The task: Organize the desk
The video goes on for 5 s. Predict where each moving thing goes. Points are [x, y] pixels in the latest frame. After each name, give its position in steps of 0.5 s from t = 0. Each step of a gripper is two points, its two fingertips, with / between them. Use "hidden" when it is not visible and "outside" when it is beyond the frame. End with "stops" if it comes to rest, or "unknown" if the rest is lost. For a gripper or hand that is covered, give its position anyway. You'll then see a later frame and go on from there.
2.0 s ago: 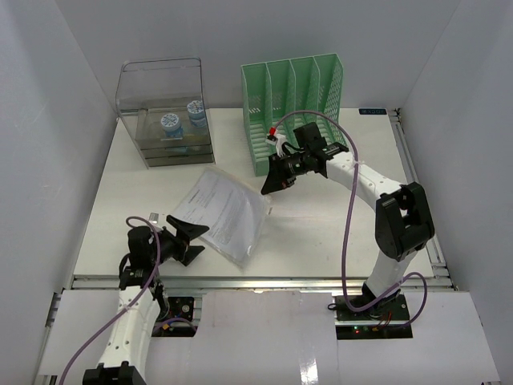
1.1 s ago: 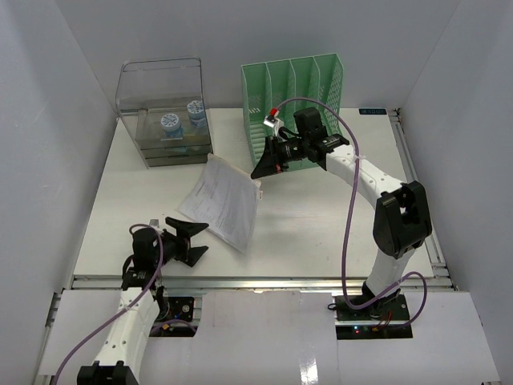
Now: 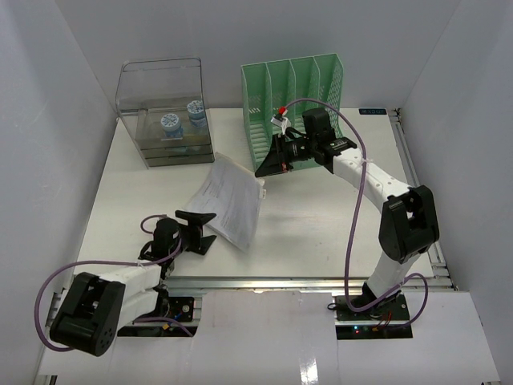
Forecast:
documents in clear plastic sleeve: [228, 201] [230, 202] [237, 207] [244, 211] [251, 216] [248, 215] [245, 213] [249, 208] [246, 209] [250, 208] [255, 204]
robot's left gripper: [215, 235]/[215, 215] [221, 229]/[221, 211] [225, 222]/[224, 212] [232, 213]/[232, 212] [233, 219]/[233, 219] [226, 200]/[227, 200] [228, 213]/[228, 213] [228, 213]/[229, 214] [228, 213]/[228, 213] [228, 212]/[228, 212] [231, 208]/[232, 209]
robot's right gripper: [255, 174]/[255, 174] [256, 177]/[256, 177] [262, 180]/[262, 180] [273, 197]/[273, 197] [283, 217]/[287, 213] [287, 221]/[293, 207] [282, 198]/[284, 173] [280, 190]/[284, 166] [284, 194]/[287, 171] [292, 205]/[293, 183] [280, 206]/[276, 184]

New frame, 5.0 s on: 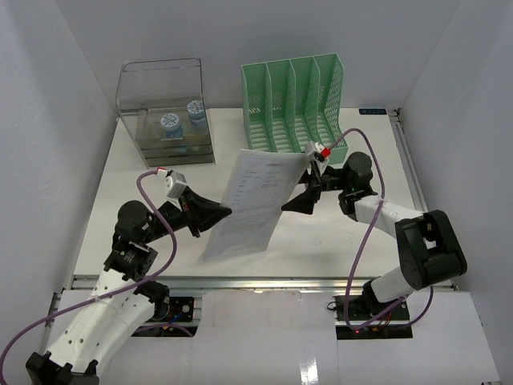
documents in clear plastic sleeve: [255, 204] [259, 200] [264, 198] [268, 194] [267, 176] [275, 155] [313, 108] [327, 89] [324, 80] [315, 94] [313, 96]
robot's left gripper: [231, 208]/[232, 209] [233, 206]/[233, 206] [229, 198]/[229, 198] [230, 193]/[230, 194] [222, 186]/[227, 192] [201, 179]/[218, 192] [190, 191]/[211, 201] [189, 199]/[210, 208] [190, 203]/[210, 210] stops
robot's right gripper: [280, 206]/[276, 184] [281, 199]/[276, 191] [287, 198]/[282, 187] [287, 197]/[286, 196] [291, 192]/[290, 191] [289, 159]/[289, 158] [335, 108]/[336, 107] [341, 96]/[342, 95] [329, 84]/[331, 84] [317, 106]/[318, 106] [305, 115]/[319, 108]

